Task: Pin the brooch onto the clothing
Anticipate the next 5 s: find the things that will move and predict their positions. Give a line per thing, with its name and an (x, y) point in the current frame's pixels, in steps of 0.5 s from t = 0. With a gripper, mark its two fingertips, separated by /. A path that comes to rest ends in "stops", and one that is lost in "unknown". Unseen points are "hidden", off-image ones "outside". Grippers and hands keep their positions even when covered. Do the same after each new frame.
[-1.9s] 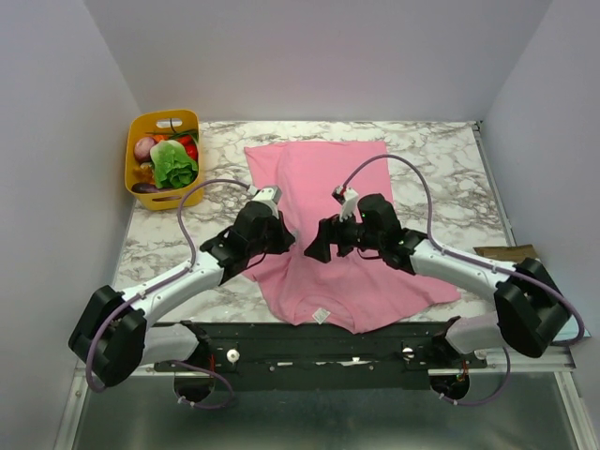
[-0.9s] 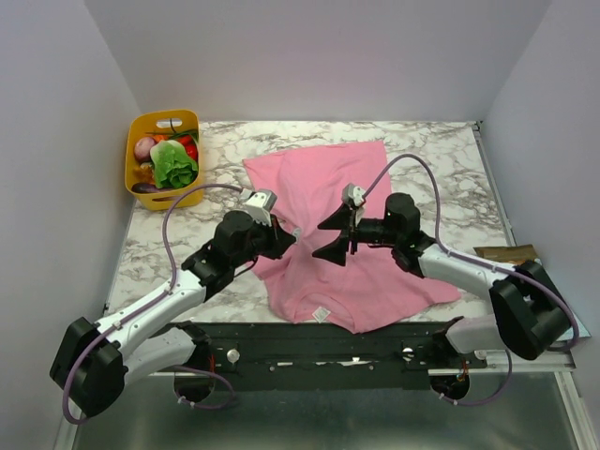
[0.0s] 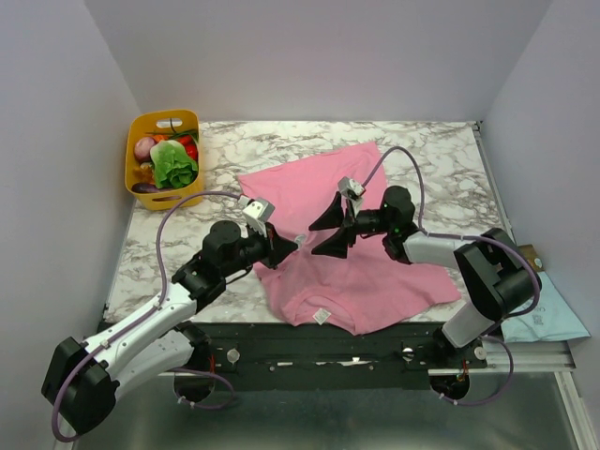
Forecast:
round silver brooch: (300, 240) (301, 241) (301, 242) (300, 242) (299, 243) (299, 244) (298, 244) (295, 245) (292, 246) stops
robot's left gripper: (298, 244)/(298, 244) (298, 245)/(298, 245) (298, 246)/(298, 246) (298, 246)/(298, 246) (298, 247)/(298, 247) (298, 247)/(298, 247) (298, 248)/(298, 248) (294, 249)/(294, 249) (291, 250)/(291, 250) (288, 251)/(288, 251) (286, 250)/(286, 250)
robot's right gripper: (312, 251)/(309, 229) (304, 251)/(301, 237) (303, 247)/(301, 241) (301, 247)/(300, 242) (300, 247)/(298, 243) (299, 247)/(298, 244) (298, 247)/(298, 245) (295, 249)/(295, 247) (293, 249)/(293, 247) stops

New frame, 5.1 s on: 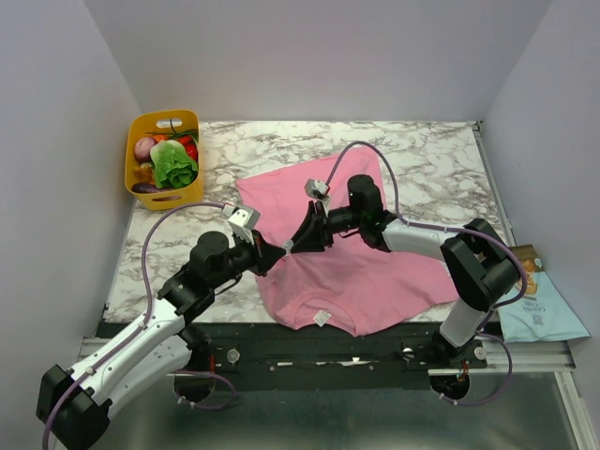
round silver brooch: (289, 246) (291, 245) (291, 246) (289, 245) (287, 247) (285, 248) (284, 248) (282, 248) (280, 246) (275, 246) hidden
robot's left gripper: (286, 250)/(286, 250) (289, 250)/(289, 250) (290, 250)/(290, 250) (288, 250)/(288, 250) (286, 252)/(286, 252) (283, 253)/(283, 253) (280, 253)/(280, 253) (280, 252)/(280, 252) (277, 252)/(277, 252) (273, 247)/(273, 247) (288, 253)/(288, 253)
robot's right gripper: (291, 249)/(290, 242) (291, 249)/(290, 242) (291, 249)/(290, 245) (290, 247)/(289, 243) (289, 248)/(288, 245) (288, 248)/(287, 246) (292, 252)/(290, 241) (294, 253)/(293, 235) (297, 257)/(294, 232) (299, 230)/(308, 209) (338, 195)/(357, 196)

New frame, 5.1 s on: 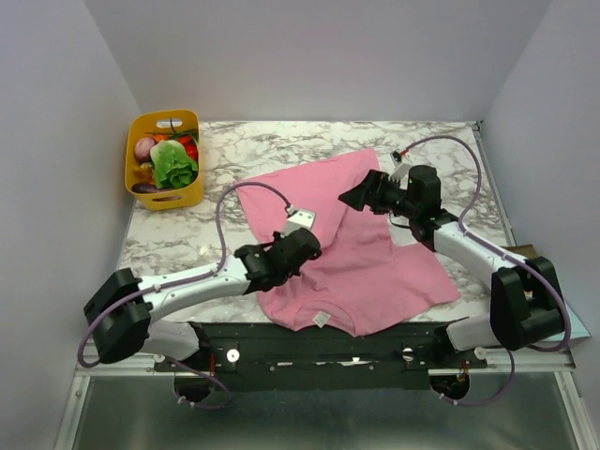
pink T-shirt: (339, 246) (339, 246) (339, 246) (339, 246) (339, 246) (339, 246) (339, 246) (341, 247) (345, 252) (347, 264) (347, 264)
robot's left gripper: (291, 256)/(291, 256) (306, 261)/(310, 263) (295, 245)/(319, 258) (265, 218)/(296, 218) (237, 209)/(259, 196) (235, 202)/(255, 191) (240, 190)/(246, 187) (258, 181)/(258, 181) (295, 183)/(295, 183) (265, 244)/(265, 244) (262, 249)/(262, 249)
robot's right gripper: (339, 197)/(358, 199) (341, 202)/(359, 204) (342, 203)/(360, 205) (343, 201)/(361, 202) (343, 183)/(364, 187) (345, 175)/(368, 182) (356, 169)/(378, 179) (357, 171)/(379, 181) (368, 177)/(391, 186) (374, 194)/(398, 204) (366, 184)/(385, 193)

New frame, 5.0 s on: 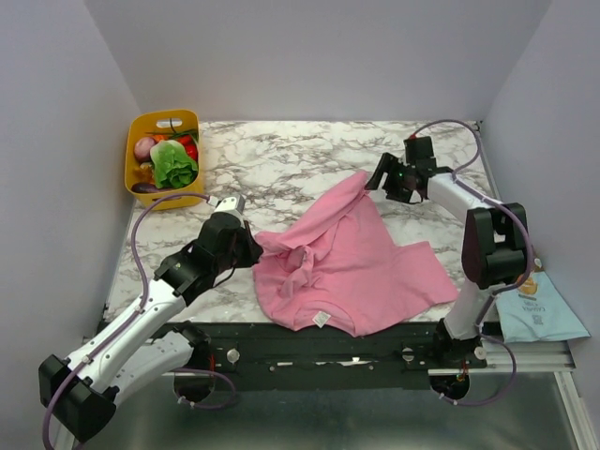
pink T-shirt: (347, 264) (347, 264) (347, 264) (347, 264) (347, 264) (346, 254) (341, 222) (331, 189) (319, 191) (325, 225) (331, 259)
round silver brooch: (304, 257) (304, 257) (304, 257) (304, 257) (304, 257) (306, 259) (297, 250) (279, 234) (264, 234) (257, 282) (270, 306)
robot's left gripper: (262, 249)/(262, 249) (263, 248)/(263, 248) (264, 247)/(264, 247) (264, 247)/(264, 247) (263, 246)/(263, 246) (262, 225)/(262, 225) (251, 129)/(251, 129) (202, 76)/(202, 76) (173, 114)/(173, 114) (144, 114)/(144, 114) (227, 123)/(227, 123)
robot's right gripper: (367, 187)/(386, 197) (366, 187)/(377, 193) (363, 185)/(371, 189) (366, 187)/(368, 188) (368, 185)/(368, 185) (386, 153)/(386, 153) (431, 84)/(431, 84) (494, 60)/(494, 60) (514, 115)/(514, 115) (544, 126)/(544, 126) (447, 123)/(447, 123)

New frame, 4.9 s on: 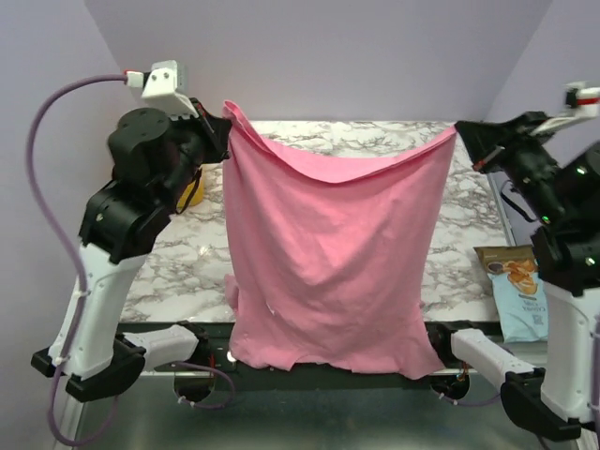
pink T-shirt: (332, 259) (324, 260) (322, 248) (321, 241) stops
round silver brooch: (270, 307) (267, 292) (274, 274) (276, 262) (276, 259) stops
robot's left gripper: (226, 120)/(226, 120) (244, 142)/(244, 142) (251, 139)/(251, 139) (249, 132)/(249, 132) (238, 136)/(254, 122) (246, 158)/(264, 147) (235, 209)/(237, 208) (221, 246)/(221, 246) (228, 265)/(228, 265) (215, 262)/(215, 262) (207, 251)/(207, 251)
robot's right gripper: (458, 120)/(458, 120) (402, 152)/(402, 152) (390, 132)/(390, 132) (387, 129)/(387, 129) (393, 112)/(403, 126) (394, 131)/(408, 144) (383, 184)/(399, 194) (376, 202)/(393, 211) stops

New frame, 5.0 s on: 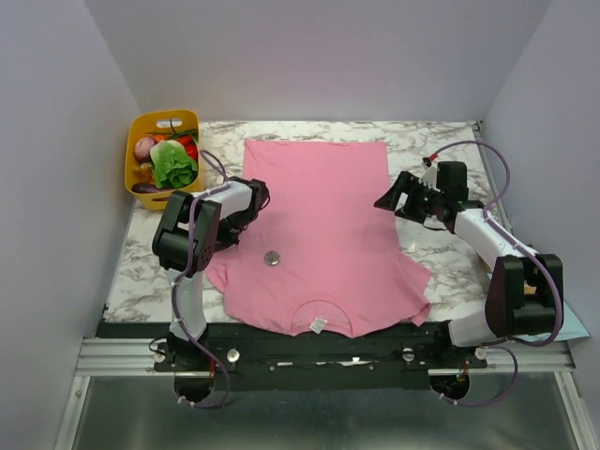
robot's left gripper: (207, 252)/(207, 252) (216, 258)/(216, 258) (224, 272)/(224, 272) (224, 273)/(224, 273) (214, 276)/(214, 276) (201, 266)/(201, 266) (217, 227)/(217, 227) (264, 218)/(267, 218) (270, 217)/(292, 221) (267, 208)/(292, 214) (262, 206)/(288, 212)
robot's right gripper: (376, 204)/(395, 213) (360, 214)/(381, 220) (343, 235)/(366, 236) (342, 249)/(366, 254) (343, 247)/(367, 253) (343, 247)/(367, 253) (347, 239)/(373, 244) (377, 221)/(406, 229) (418, 238)/(445, 254) (417, 258)/(436, 273) (413, 266)/(425, 277)

